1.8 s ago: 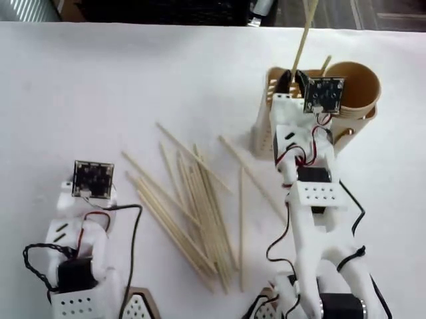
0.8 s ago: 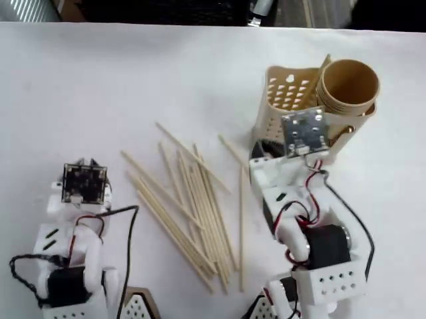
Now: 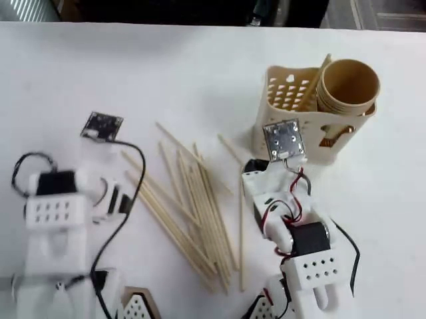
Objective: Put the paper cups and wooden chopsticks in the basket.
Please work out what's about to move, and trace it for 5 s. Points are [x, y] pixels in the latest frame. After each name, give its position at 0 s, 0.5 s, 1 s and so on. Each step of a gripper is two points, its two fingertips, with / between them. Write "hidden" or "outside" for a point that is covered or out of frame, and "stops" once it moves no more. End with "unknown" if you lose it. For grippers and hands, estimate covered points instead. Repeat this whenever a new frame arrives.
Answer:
wooden chopstick: [170, 221] [170, 221] [162, 217] [147, 203] [132, 189] [127, 147] [177, 74] hidden [300, 88] stops
wooden chopstick: [175, 241] [175, 241] [167, 233] [157, 226] [147, 219] [134, 210] stops
wooden chopstick: [162, 189] [162, 189] [163, 189] [171, 184] [179, 178] stops
wooden chopstick: [178, 225] [178, 225] [188, 214] [189, 219] [190, 224] stops
left gripper: [93, 183]/[121, 189] [128, 193]/[157, 203] [138, 198]/[162, 204] [135, 182]/[151, 186] [132, 166]/[140, 168] [130, 118]/[136, 119] [176, 51]/[185, 53] [257, 12]/[266, 15] [312, 21]/[322, 25] [304, 29]/[330, 44] [174, 26]/[208, 40]
right gripper: [251, 161]/[258, 160] [251, 162]/[258, 161] [251, 161]/[258, 161] [252, 161]/[258, 161] [252, 161]/[259, 161] [259, 158]/[266, 158] [297, 152]/[304, 153] [321, 150]/[327, 151] [324, 150]/[331, 151] [324, 150]/[331, 151] [311, 151]/[318, 152]

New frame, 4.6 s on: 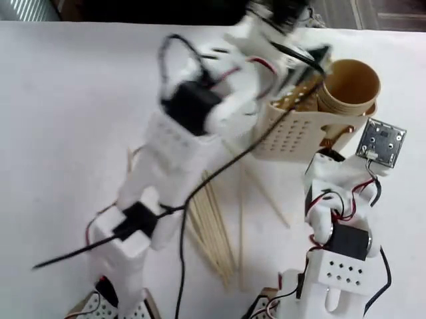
wooden chopstick: hidden [194, 158] [194, 158] [194, 158] [194, 158] [193, 158] [193, 161] [197, 163] [202, 165] [205, 169] [201, 179]
left gripper: [300, 30]/[329, 48] [144, 36]/[179, 46] [64, 94]/[90, 95] [79, 148]/[92, 150] [87, 171]/[95, 171] [91, 178]/[96, 179] [91, 178]/[96, 179] stops
right gripper: [324, 150]/[331, 151] [300, 152]/[308, 152] [252, 163]/[263, 159] [218, 171]/[234, 163] [193, 167]/[210, 159] [188, 170]/[203, 163] [190, 171]/[197, 166] [195, 173]/[203, 168] [201, 174]/[208, 170] [204, 178]/[213, 173] [200, 189]/[212, 182]

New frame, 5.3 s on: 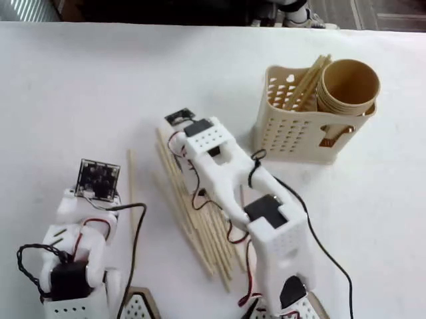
wooden chopstick: [198, 179] [202, 175] [200, 154] [206, 182] [205, 185] [204, 180] [203, 173] [223, 93] [295, 30] [288, 61] [281, 93]
right gripper: [200, 193]/[208, 188] [204, 190]/[212, 186] [200, 165]/[208, 161] [204, 192]/[214, 187] [205, 197]/[213, 193] [204, 190]/[211, 186] [203, 181]/[210, 177] [222, 111]/[232, 108] [289, 16]/[303, 19] [279, 54]/[293, 54] [269, 92]/[284, 89]

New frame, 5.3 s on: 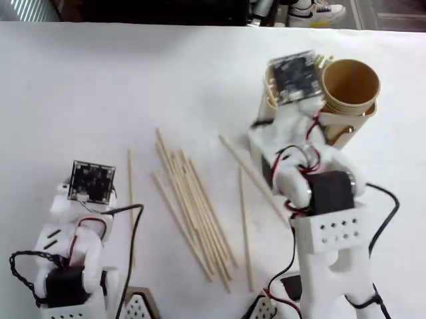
wooden chopstick: [177, 179] [177, 179] [177, 179] [177, 179] [167, 180] [152, 181] [146, 176] [138, 138] [194, 74] [251, 27] [298, 47]
wooden chopstick: [178, 195] [178, 195] [178, 195] [178, 195] [174, 196] [168, 199] stops
wooden chopstick: [192, 216] [192, 216] [192, 216] [192, 216] [187, 218] [177, 221] stops
left gripper: [89, 177]/[94, 177] [107, 172]/[121, 174] [126, 167]/[149, 171] [143, 164]/[173, 169] [150, 166]/[170, 169] [150, 166]/[158, 168] [147, 161]/[155, 163] [138, 125]/[145, 126] [196, 56]/[206, 58] [254, 5]/[266, 8] [289, 34]/[299, 37]
right gripper: [263, 114]/[278, 110] [261, 139]/[276, 135] [259, 163]/[274, 160] [257, 183]/[273, 179] [258, 183]/[274, 180] [260, 184]/[275, 181] [260, 184]/[275, 181] [260, 184]/[275, 181] [254, 198]/[269, 194] [248, 210]/[265, 203] [248, 209]/[265, 203]

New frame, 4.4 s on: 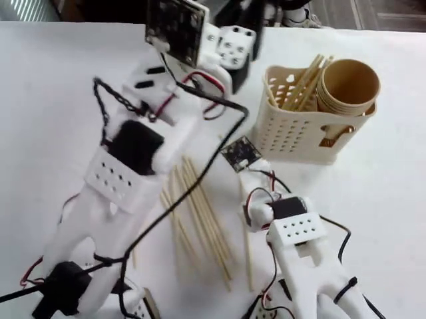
wooden chopstick: [238, 23] [300, 43] [291, 63] [282, 82] [280, 86] stops
wooden chopstick: [208, 232] [208, 232] [208, 232] [208, 232] [208, 232] [208, 230] [208, 226] [208, 222] [217, 189] [240, 113] [264, 37]
wooden chopstick: [204, 205] [204, 205] [204, 205] [204, 205] [204, 205] [204, 204] [203, 202] [203, 200] [213, 170] [239, 97] [265, 23]
left gripper: [242, 0]/[254, 3] [303, 27]/[312, 30] [233, 61]/[246, 65] [164, 96]/[179, 99] [116, 138]/[131, 141] [91, 167]/[105, 169] [93, 174]/[107, 175] [95, 181]/[109, 182] [97, 185]/[111, 186] stops
right gripper: [248, 210]/[265, 203] [248, 210]/[265, 203] [247, 207]/[264, 200] [246, 203]/[264, 197] [221, 208]/[238, 199] [202, 211]/[218, 201] [202, 210]/[215, 202] [202, 209]/[212, 203] [211, 181]/[220, 178] [232, 114]/[245, 113] [254, 47]/[269, 49]

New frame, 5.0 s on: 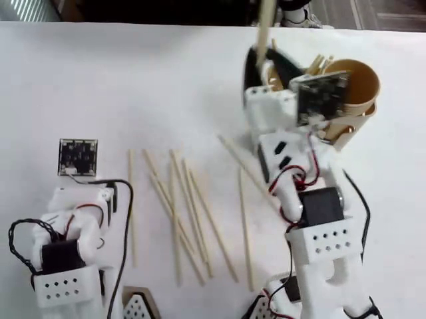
wooden chopstick: [177, 229] [177, 229] [177, 229] [177, 229] [177, 229] [177, 229] [176, 229] [166, 231] [157, 232] [150, 221] [146, 204]
wooden chopstick: [168, 201] [168, 201] [168, 201] [168, 201] [168, 201] [168, 201] [167, 202] [160, 206] [152, 211] [146, 197] [143, 169]
wooden chopstick: [176, 223] [176, 223] [176, 223] [176, 223] [176, 223] [176, 223] [175, 223] [167, 222] [159, 222] [151, 206] [146, 179]
wooden chopstick: [264, 37] [286, 57] [300, 78] [302, 91] stops
wooden chopstick: [265, 23] [288, 45] [302, 72] [303, 92] stops
left gripper: [97, 186]/[111, 187] [97, 186]/[111, 187] [97, 186]/[111, 187] [98, 184]/[113, 186] [103, 182]/[125, 187] [118, 179]/[149, 185] [141, 180]/[171, 183] [146, 182]/[167, 184] [152, 183]/[163, 186] [151, 169]/[158, 171] [150, 140]/[157, 142]
right gripper: [254, 47]/[269, 49] [278, 58]/[293, 58] [296, 62]/[307, 62] [282, 97]/[288, 96] [250, 161]/[257, 159] [247, 170]/[254, 169] [247, 171]/[255, 169] [249, 170]/[257, 169] [251, 170]/[259, 169] [254, 169]/[262, 168] [257, 170]/[265, 169]

